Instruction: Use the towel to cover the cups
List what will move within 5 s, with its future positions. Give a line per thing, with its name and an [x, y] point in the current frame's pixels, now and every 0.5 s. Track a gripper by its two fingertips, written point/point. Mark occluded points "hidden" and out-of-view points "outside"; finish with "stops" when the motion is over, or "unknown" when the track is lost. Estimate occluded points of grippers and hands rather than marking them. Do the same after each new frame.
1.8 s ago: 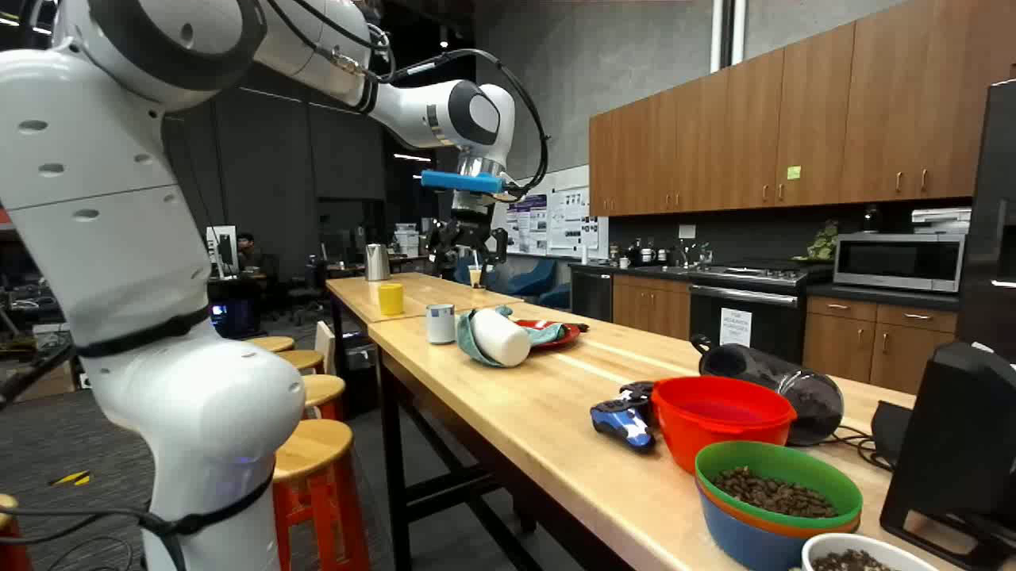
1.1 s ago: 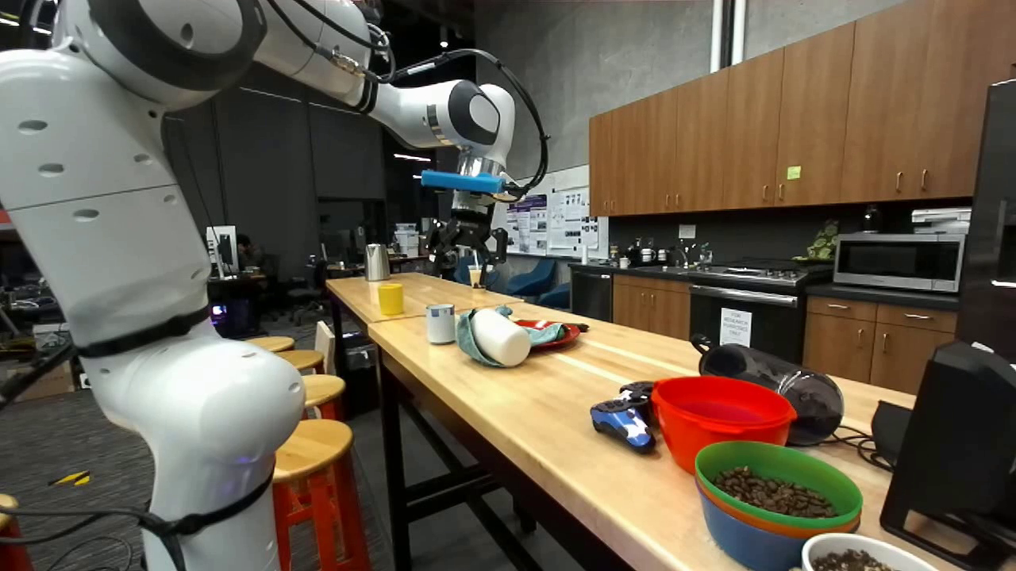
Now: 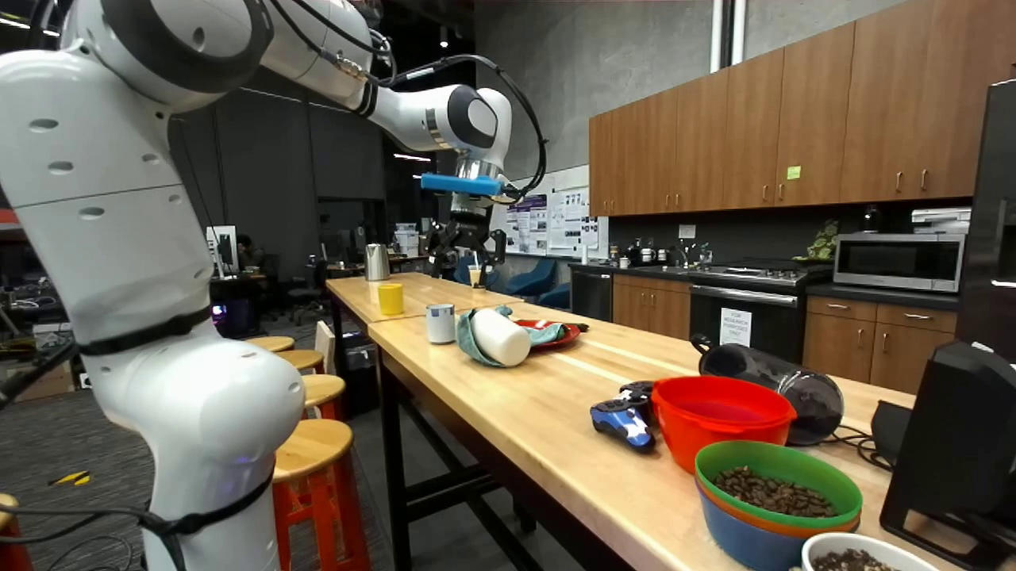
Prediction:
gripper: [480, 288]/[437, 280] [480, 285]/[439, 280] [460, 284]/[420, 282] [467, 282]/[430, 290] [475, 294]/[440, 308] [472, 313]/[438, 329] [470, 314]/[436, 331] [464, 321]/[445, 331] [456, 327]/[456, 327] [457, 326]/[456, 326] [480, 289]/[480, 289]

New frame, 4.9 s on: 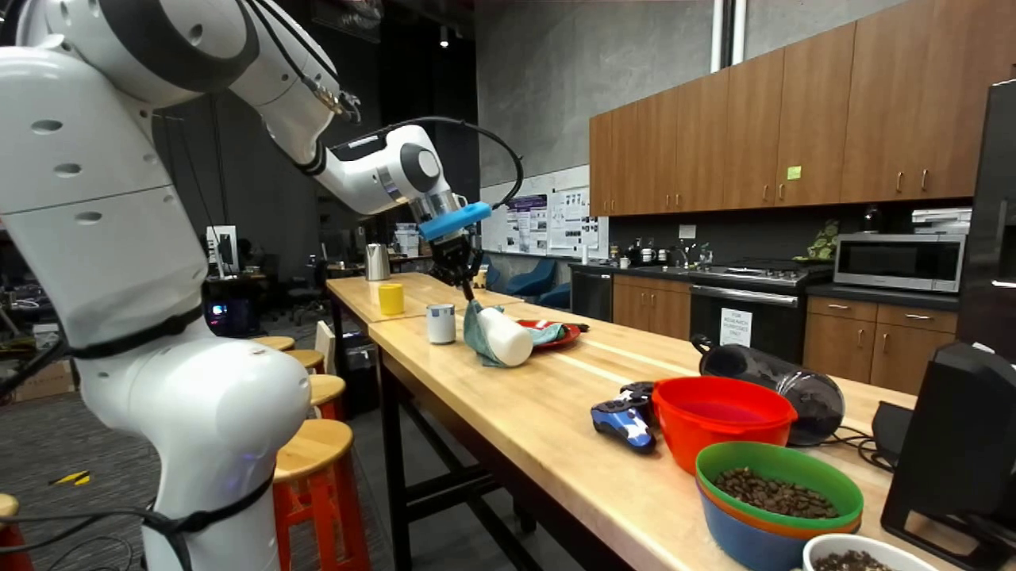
teal towel: [506, 333] [507, 322] [508, 311] [523, 302] [539, 296] [558, 274] [576, 246] [593, 222] [611, 200] [636, 188] [625, 224]
large white cup: [503, 336] [520, 333] [537, 329] [563, 331] [571, 334] stops
clear plastic cup: hidden hidden hidden [563, 292] [586, 282] [598, 260] hidden hidden [641, 174] [668, 149] [632, 194]
red plate: [541, 335] [541, 335] [540, 335] [531, 335] [521, 335] stops
gripper: [472, 299]/[471, 299] [496, 266]/[495, 267] [520, 242]/[520, 243] [549, 223]/[548, 223] [576, 203]/[576, 203] [591, 174]/[591, 174] [594, 135]/[594, 135] [600, 111]/[600, 112] [616, 87]/[616, 87] [647, 61]/[646, 61] [676, 38]/[676, 38]

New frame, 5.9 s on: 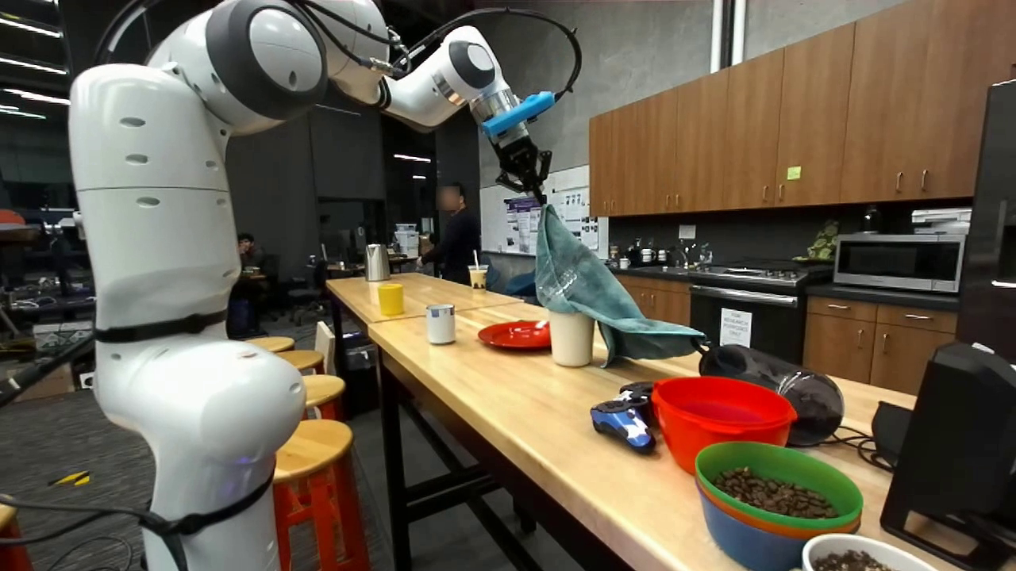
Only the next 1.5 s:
teal towel: [600, 298] [597, 303] [579, 315] [570, 330]
clear plastic cup: [556, 287] [542, 293] [521, 312] [508, 336]
gripper: [543, 206]/[543, 206] [525, 220]/[524, 220] [492, 243]/[491, 243] [477, 263]/[467, 266]

